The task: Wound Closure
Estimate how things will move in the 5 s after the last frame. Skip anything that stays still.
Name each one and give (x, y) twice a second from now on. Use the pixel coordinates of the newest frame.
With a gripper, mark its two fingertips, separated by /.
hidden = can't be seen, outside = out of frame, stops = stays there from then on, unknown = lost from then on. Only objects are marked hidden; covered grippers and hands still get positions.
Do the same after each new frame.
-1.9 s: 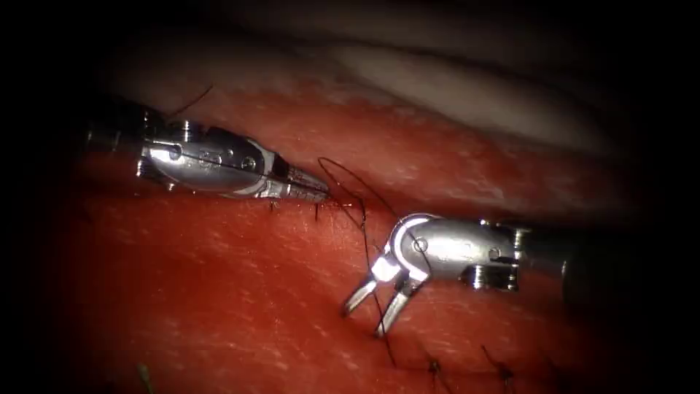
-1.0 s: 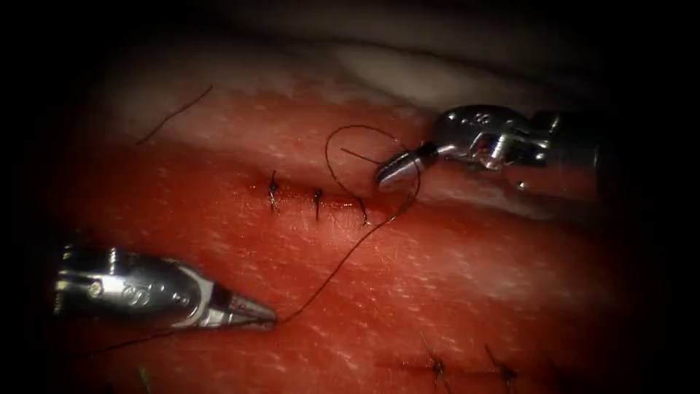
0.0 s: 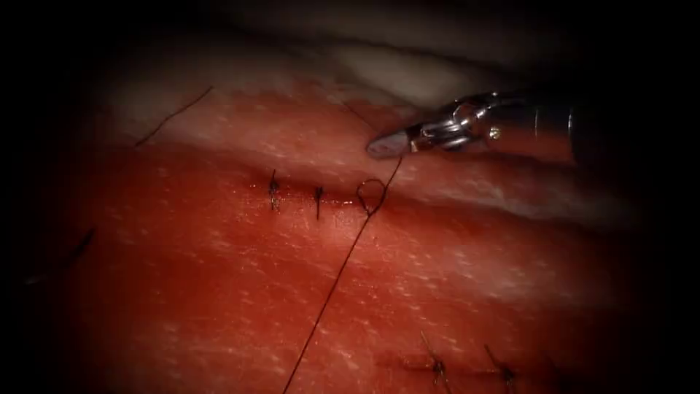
long black suture thread: (346, 254) (346, 250) (343, 243) (345, 241) (361, 279) (355, 164) (366, 137) (348, 164) (345, 163) (345, 154) (350, 144)
short black suture offcut: hidden hidden hidden hidden (424, 337) (455, 169) (456, 112) (448, 121) (432, 119) (414, 115) (405, 116)
curved suture needle: (66, 262) (63, 266) (57, 280) (52, 287) (60, 260) (63, 239) (63, 225) hidden hidden hidden hidden
left gripper: outside outside outside outside (150, 363)/(147, 381) (215, 115)/(213, 129) (282, 100)/(280, 109) (306, 167)/(304, 176) (306, 170)/(304, 179) (300, 157)/(298, 167) (292, 123)/(290, 132)
right gripper: (367, 146)/(371, 153) (358, 135)/(359, 142) (347, 131)/(348, 139) (348, 127)/(349, 135) (432, 140)/(429, 184) (388, 139)/(384, 167) (351, 165)/(347, 194) (335, 121)/(325, 140) (333, 111)/(326, 126) (336, 111)/(333, 122) (345, 120)/(345, 127)

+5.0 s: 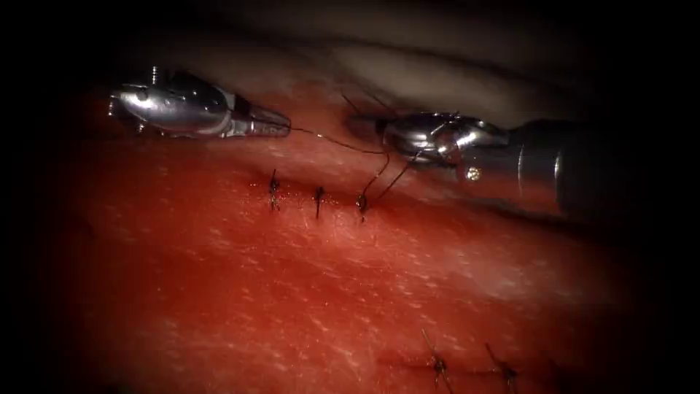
long black suture thread: (350, 144) (326, 129) (328, 134) (324, 137) (323, 138) (328, 147) (337, 163) (339, 166) (339, 164) (331, 166) (338, 165)
short black suture offcut: (405, 116) (388, 188) (390, 214) stops
curved suture needle: hidden (72, 192) (72, 214) (71, 217) (71, 218) (70, 223) (68, 231) (68, 234) stops
left gripper: (292, 123)/(290, 132) (265, 32)/(262, 39) outside outside outside outside outside outside outside outside outside
right gripper: (345, 120)/(345, 127) (342, 184)/(341, 190) (345, 248)/(342, 255) (348, 263)/(345, 271) (362, 271)/(359, 278) (376, 235)/(366, 256) (383, 173)/(363, 217) (345, 142)/(323, 190) (316, 134)/(294, 180) (300, 137)/(277, 181) (303, 137)/(280, 182)

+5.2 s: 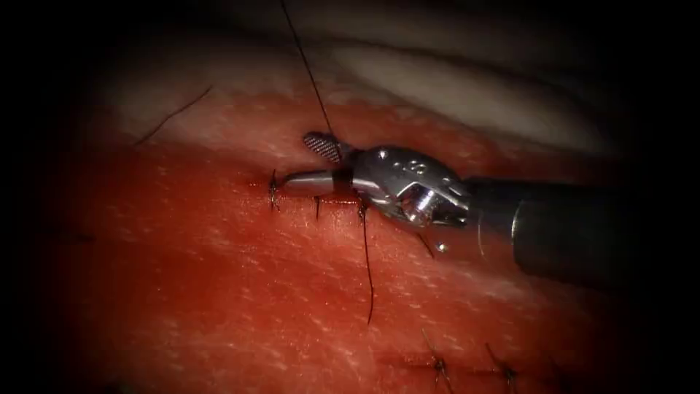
long black suture thread: (340, 164) (358, 130) (406, 44) (370, 65) (334, 85) (351, 150) (339, 230) (383, 268) (328, 293) (352, 206) (366, 154)
curved suture needle: (71, 238) (71, 238) (71, 238) (78, 236) (85, 234) (89, 236) (92, 238) hidden (101, 254) (92, 250) (87, 247)
left gripper: outside outside outside outside (313, 101)/(316, 144) (352, 201)/(333, 253) (372, 268)/(347, 312) (394, 310)/(373, 339) (355, 279)/(352, 290) (344, 239)/(340, 250) (339, 218)/(334, 230)
right gripper: (304, 137)/(281, 183) (313, 141)/(292, 185) (346, 134)/(327, 178) (410, 166)/(391, 214) (474, 198)/(455, 250) (475, 205)/(456, 256) (476, 205)/(456, 257) (471, 205)/(452, 256) (417, 216)/(396, 273) (360, 200)/(343, 259) (315, 184)/(301, 244)

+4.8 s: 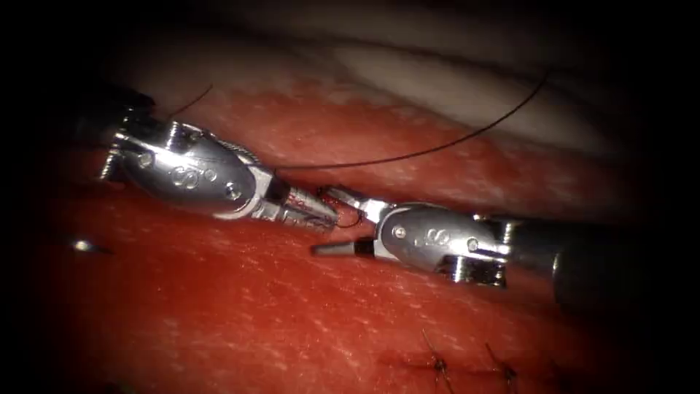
long black suture thread: (366, 153) (367, 155) (371, 170) (358, 222) (261, 195) (164, 167) (186, 285) (98, 323) (132, 266) (159, 221) hidden
curved suture needle: (87, 247) (87, 247) (87, 247) (85, 243) (74, 220) (63, 197) (61, 210) (60, 217) hidden hidden hidden
left gripper: (337, 216)/(332, 227) (341, 221)/(335, 233) (339, 226)/(334, 238) (314, 235)/(309, 253) (261, 173)/(254, 210) (208, 111)/(199, 167) (235, 232)/(224, 285) (133, 301)/(120, 347) (172, 231)/(162, 278) (207, 175)/(200, 223) (228, 176)/(224, 227)
right gripper: (326, 190)/(311, 251) (307, 181)/(295, 234) (336, 191)/(327, 227) (411, 178)/(393, 246) (420, 171)/(402, 238) (430, 164)/(411, 231) (427, 161)/(408, 234) (427, 163)/(408, 236) (377, 182)/(359, 257) (344, 195)/(326, 272) (376, 187)/(359, 261)

